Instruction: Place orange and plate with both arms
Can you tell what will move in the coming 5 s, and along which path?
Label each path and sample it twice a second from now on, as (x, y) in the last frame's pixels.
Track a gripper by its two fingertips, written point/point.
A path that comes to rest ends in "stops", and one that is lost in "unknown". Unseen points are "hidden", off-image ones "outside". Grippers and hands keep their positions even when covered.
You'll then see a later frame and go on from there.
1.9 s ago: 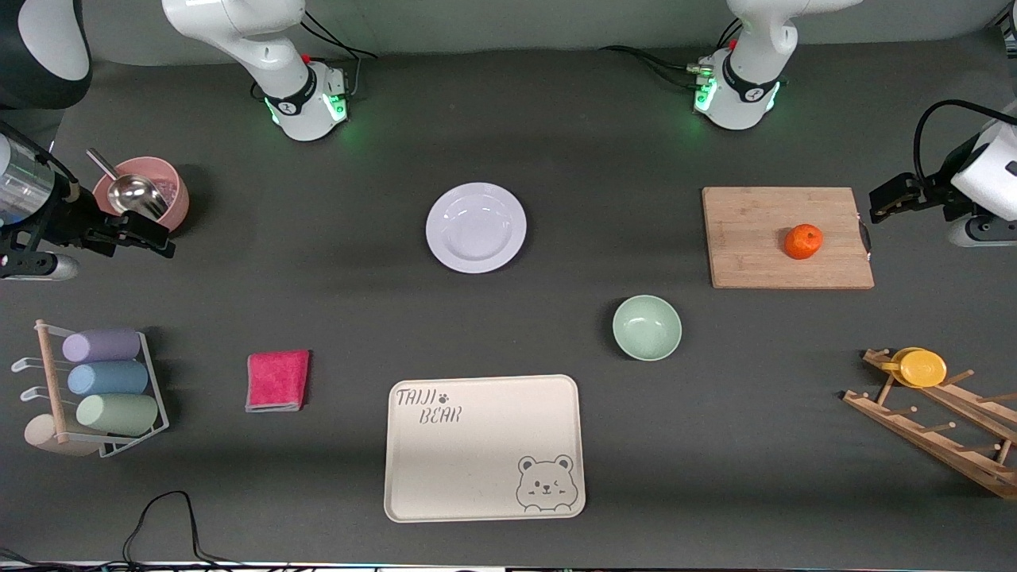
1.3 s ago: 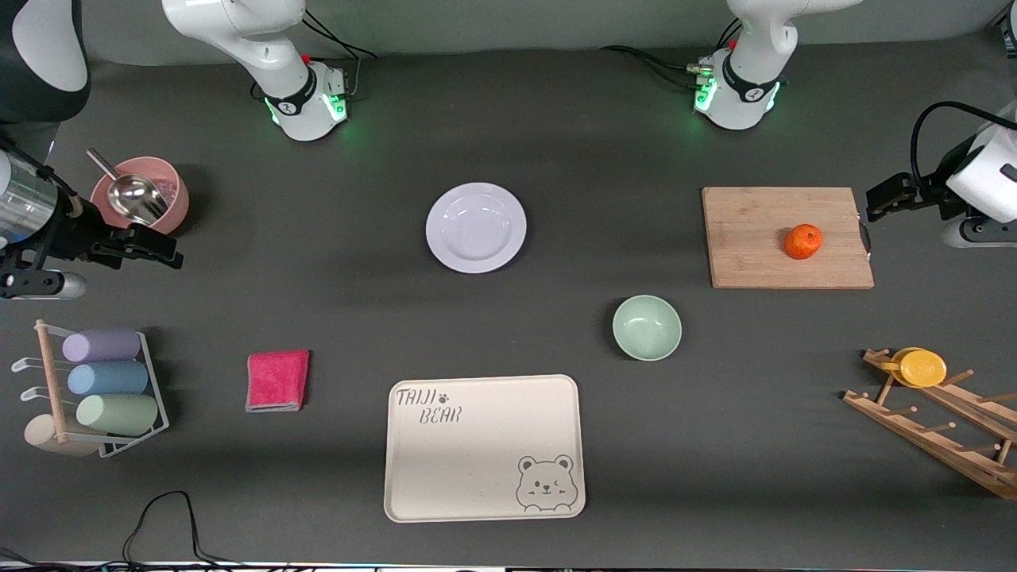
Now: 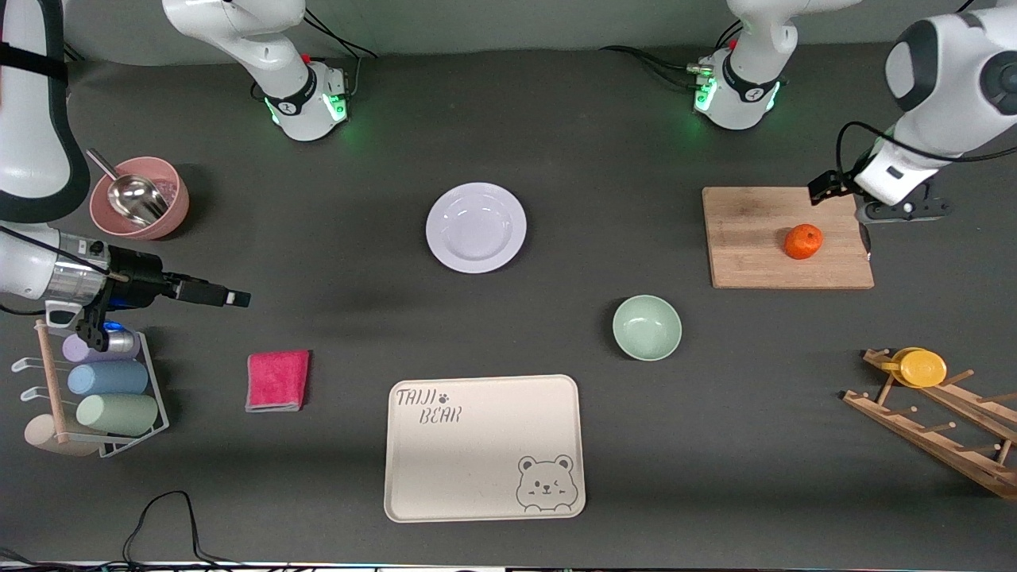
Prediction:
orange: (804, 241) (804, 241) (804, 241) (804, 241) (806, 241) (823, 235) (840, 230) (883, 204) (895, 179) (817, 180) (660, 200)
robot's left gripper: (815, 200)/(864, 197) (797, 223)/(842, 223) (797, 230)/(840, 231) (790, 232)/(831, 232) (785, 233)/(824, 233) (789, 235)/(817, 235) (801, 230)/(831, 231) (870, 189)/(909, 192) (900, 155)/(944, 159) (799, 162)/(842, 160) (632, 194)/(669, 185)
robot's right gripper: (224, 292)/(249, 300) (255, 296)/(270, 310) (282, 281)/(285, 294) (303, 272)/(310, 273) (328, 270)/(338, 263) (358, 266)/(370, 257) (382, 269)/(395, 258) (401, 264)/(414, 250) (403, 257)/(415, 242) stops

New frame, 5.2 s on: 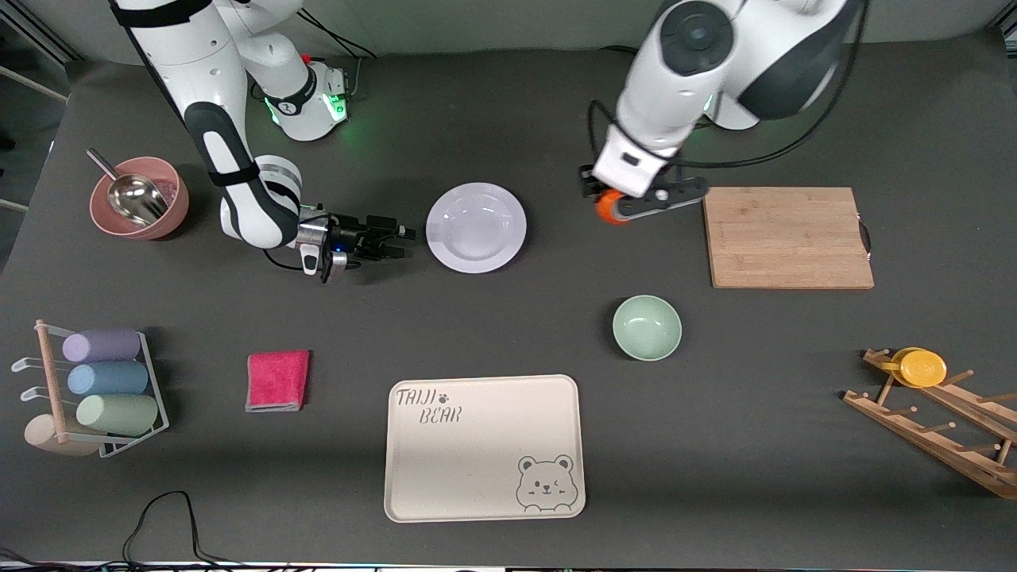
orange: (615, 205) (544, 220) (502, 228) (492, 231) stops
robot's left gripper: (594, 197)/(629, 187) (517, 214)/(548, 202) (484, 227)/(510, 216) (471, 226)/(495, 215) (465, 231)/(497, 216) (488, 260)/(525, 240) (592, 277)/(641, 261) (755, 276)/(812, 267) (868, 248)/(931, 241) (881, 218)/(949, 211) (854, 217)/(920, 212)
robot's right gripper: (404, 252)/(415, 236) (405, 252)/(416, 235) (408, 255)/(419, 239) (419, 249)/(428, 233) (421, 247)/(429, 232) (421, 247)/(429, 232) (421, 246)/(429, 231) (423, 244)/(431, 228) (423, 244)/(431, 228) (428, 242)/(435, 226) (443, 236)/(448, 225)

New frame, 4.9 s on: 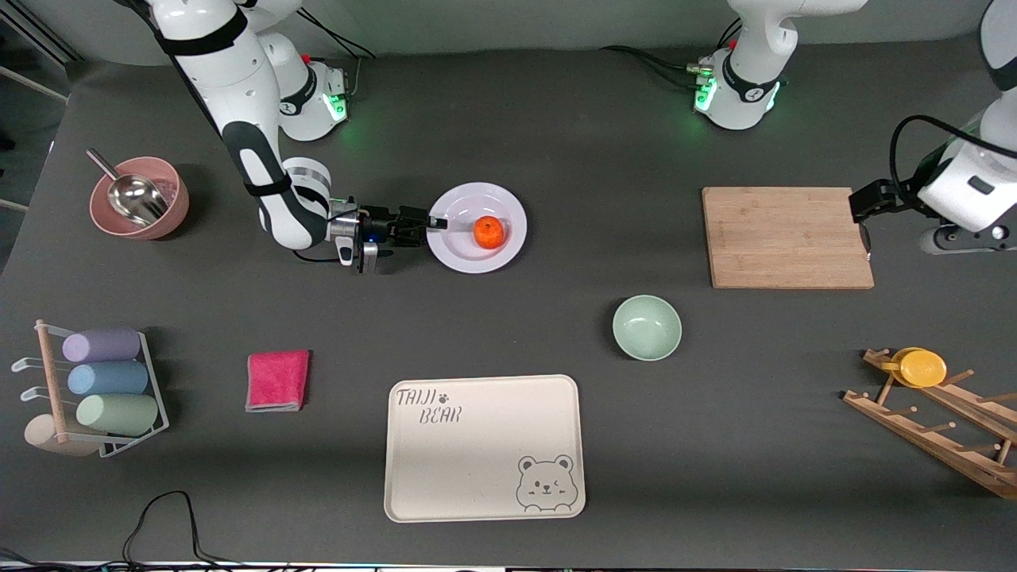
orange: (489, 232) (496, 232) (495, 237) (490, 258) (483, 299) (482, 345) (485, 395) (487, 426) (488, 443) (488, 454) (487, 456)
pale lavender plate: (477, 227) (483, 226) (482, 231) (477, 251) (469, 291) (468, 335) (472, 383) (474, 414) (475, 432) (474, 444) (473, 447)
robot's left gripper: (858, 216)/(925, 211) (851, 217)/(916, 212) (845, 220)/(909, 215) (845, 223)/(908, 219) stops
robot's right gripper: (441, 237)/(446, 224) (447, 232)/(447, 231) (445, 236)/(445, 235) (439, 252)/(439, 251) (434, 281)/(434, 280) (417, 337)/(417, 337) (433, 379)/(433, 379) (430, 413)/(431, 413) (431, 431)/(431, 431) (431, 443)/(432, 443) (429, 446)/(434, 445)

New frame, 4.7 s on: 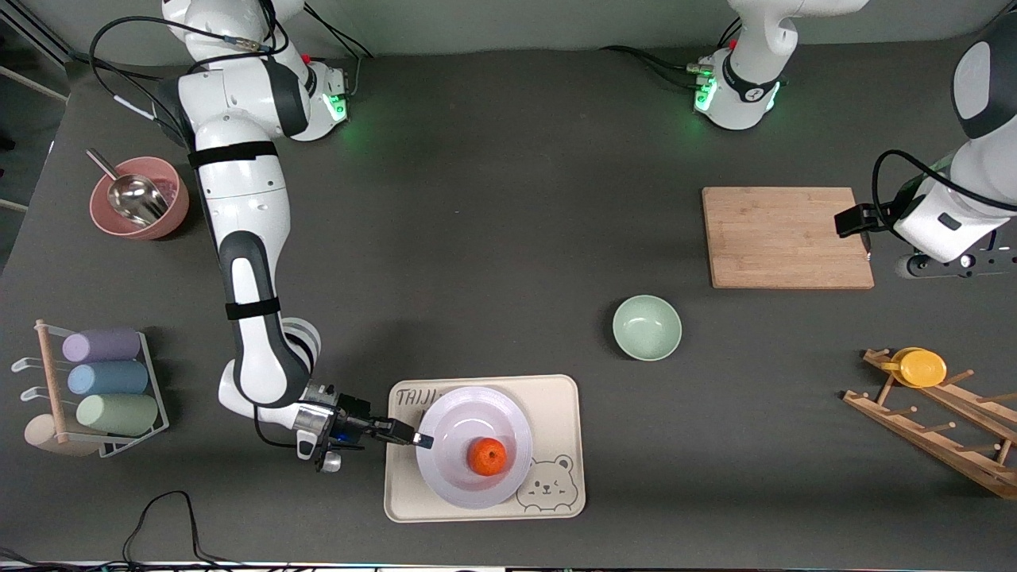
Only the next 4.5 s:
robot's left gripper: (844, 231)/(906, 226) (844, 231)/(906, 226) (844, 231)/(906, 226) (842, 231)/(905, 226) (841, 232)/(904, 227) (834, 237)/(896, 233) (840, 219)/(903, 214) (846, 209)/(911, 204) stops
robot's right gripper: (431, 444)/(432, 444) (426, 446)/(434, 444) (414, 444)/(431, 435) (404, 444)/(427, 430) (367, 434)/(398, 422) (238, 376)/(281, 379) (166, 329)/(211, 342) (110, 274)/(156, 290) (113, 261)/(158, 277) (117, 254)/(165, 267)

